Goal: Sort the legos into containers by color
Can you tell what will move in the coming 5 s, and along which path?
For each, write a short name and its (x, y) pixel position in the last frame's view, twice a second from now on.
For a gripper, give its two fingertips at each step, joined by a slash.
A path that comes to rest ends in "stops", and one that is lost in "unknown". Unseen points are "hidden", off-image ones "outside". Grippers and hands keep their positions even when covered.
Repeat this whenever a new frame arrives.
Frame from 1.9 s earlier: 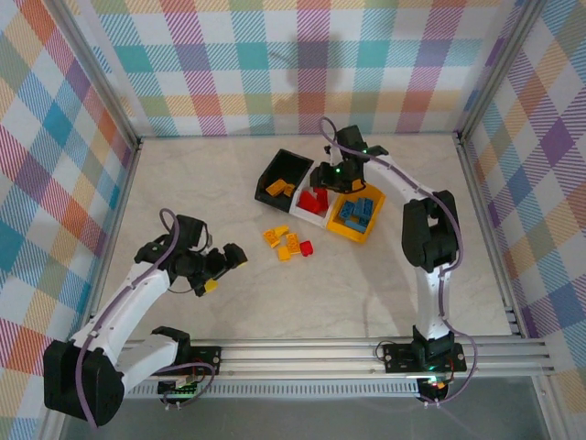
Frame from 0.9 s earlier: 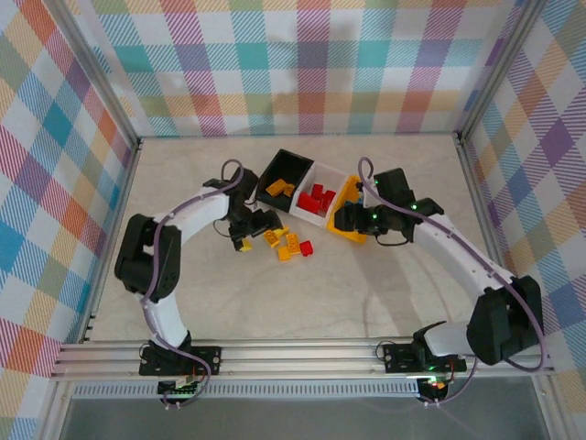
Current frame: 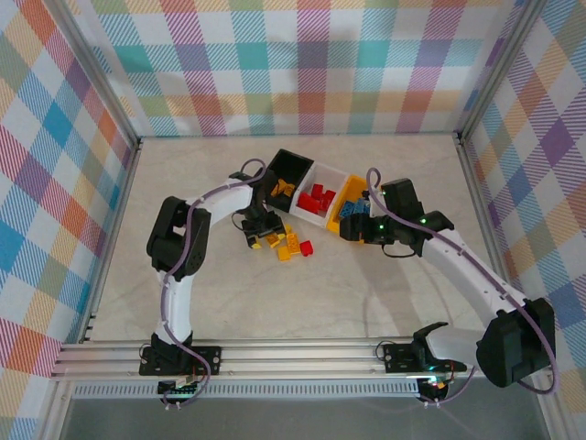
yellow lego brick: (272, 239) (264, 243) (256, 250) (273, 193) (275, 189) (277, 190) stops
robot's left gripper: (261, 246)/(278, 239) (260, 247)/(269, 244) (253, 255)/(262, 252) (272, 189)/(280, 187) (270, 194)/(281, 190) (267, 196)/(284, 191) (241, 230)/(261, 223) (230, 258)/(252, 249) stops
robot's right gripper: (340, 230)/(356, 232) (338, 232)/(353, 234) (337, 249)/(352, 251) (337, 248)/(352, 250) (341, 250)/(357, 252) (338, 253)/(353, 254) (311, 265)/(329, 262) (296, 254)/(313, 248) (297, 247)/(313, 241) (302, 246)/(315, 240) (309, 249)/(318, 246)

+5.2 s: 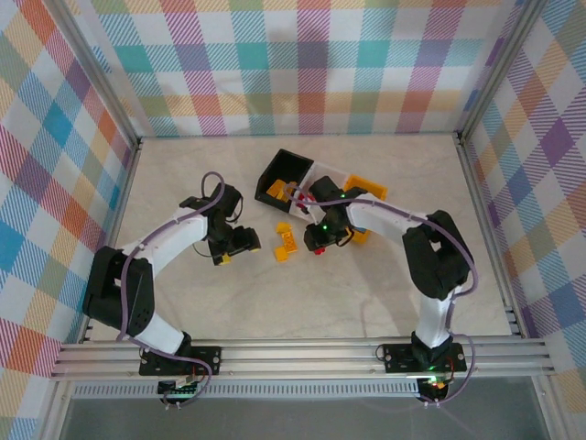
red lego brick: (319, 248) (319, 234) (321, 206) (318, 191) stops
square yellow lego brick: (280, 253) (280, 253) (280, 253) (280, 253) (280, 253) (279, 253) (272, 254) (269, 254) (268, 254) (265, 255) (267, 227)
robot's left gripper: (231, 259)/(254, 250) (237, 260)/(260, 251) (237, 265)/(261, 256) (235, 267)/(259, 258) (234, 269)/(259, 261) (261, 261)/(285, 255) (264, 262)/(288, 258) (264, 263)/(277, 261) (260, 254)/(280, 254) (261, 253)/(271, 254) (259, 230)/(268, 229)
robot's right gripper: (311, 247)/(319, 243) (313, 231)/(322, 228) (315, 199)/(325, 197) (313, 184)/(322, 183) (314, 181)/(325, 181) (323, 191)/(340, 191) (339, 221)/(356, 221) (335, 218)/(351, 219) (334, 219)/(350, 220) (334, 219)/(349, 220) (329, 222)/(344, 222)

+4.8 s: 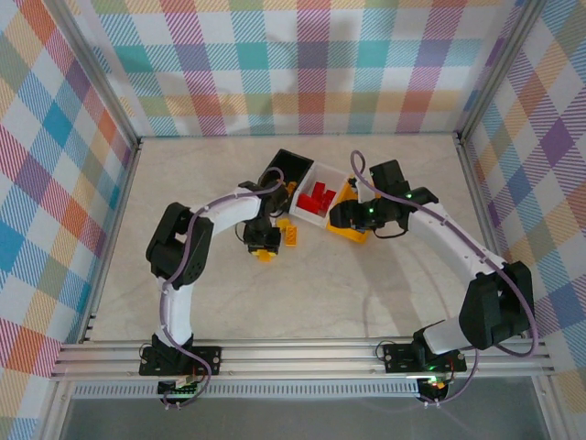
square yellow lego brick: (264, 256) (274, 174) hidden hidden hidden hidden hidden (277, 187) stops
long yellow lego brick: (290, 236) (290, 236) (290, 236) (290, 236) (290, 235) (290, 235) (286, 219) (276, 186) (274, 175) hidden (288, 171)
robot's left gripper: (260, 253)/(269, 253) (269, 173)/(279, 171) (272, 189)/(289, 184) (267, 217)/(288, 215) (283, 240)/(303, 241) (284, 244)/(298, 245) (286, 241)/(295, 242) (268, 206)/(277, 206) (267, 184)/(276, 183) (271, 182)/(285, 179) (266, 180)/(285, 177)
robot's right gripper: (330, 221)/(345, 222) (326, 233)/(342, 233) (327, 232)/(345, 232) (317, 237)/(335, 236) (324, 241)/(342, 239) stops

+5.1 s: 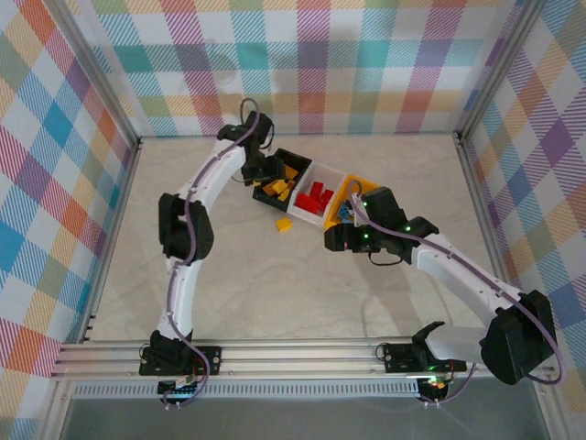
small yellow lego brick: (283, 224) (283, 224) hidden hidden hidden hidden hidden hidden (289, 184) stops
robot's left gripper: (261, 183)/(280, 180) (266, 224)/(289, 227) (277, 217)/(299, 224) (280, 222)/(295, 228) (276, 228)/(289, 234) (269, 235)/(277, 239) (273, 176)/(282, 178) (274, 176)/(290, 179) (230, 170)/(264, 170) (170, 227)/(205, 220) (182, 229)/(214, 228)
robot's right gripper: (326, 241)/(344, 241) (324, 241)/(342, 240) (328, 245)/(347, 245) (322, 241)/(341, 241) (323, 243)/(341, 243) (324, 242)/(343, 242) (336, 233)/(356, 234) (354, 224)/(374, 226) (398, 197)/(420, 203) (391, 205)/(413, 208) (390, 204)/(411, 207)

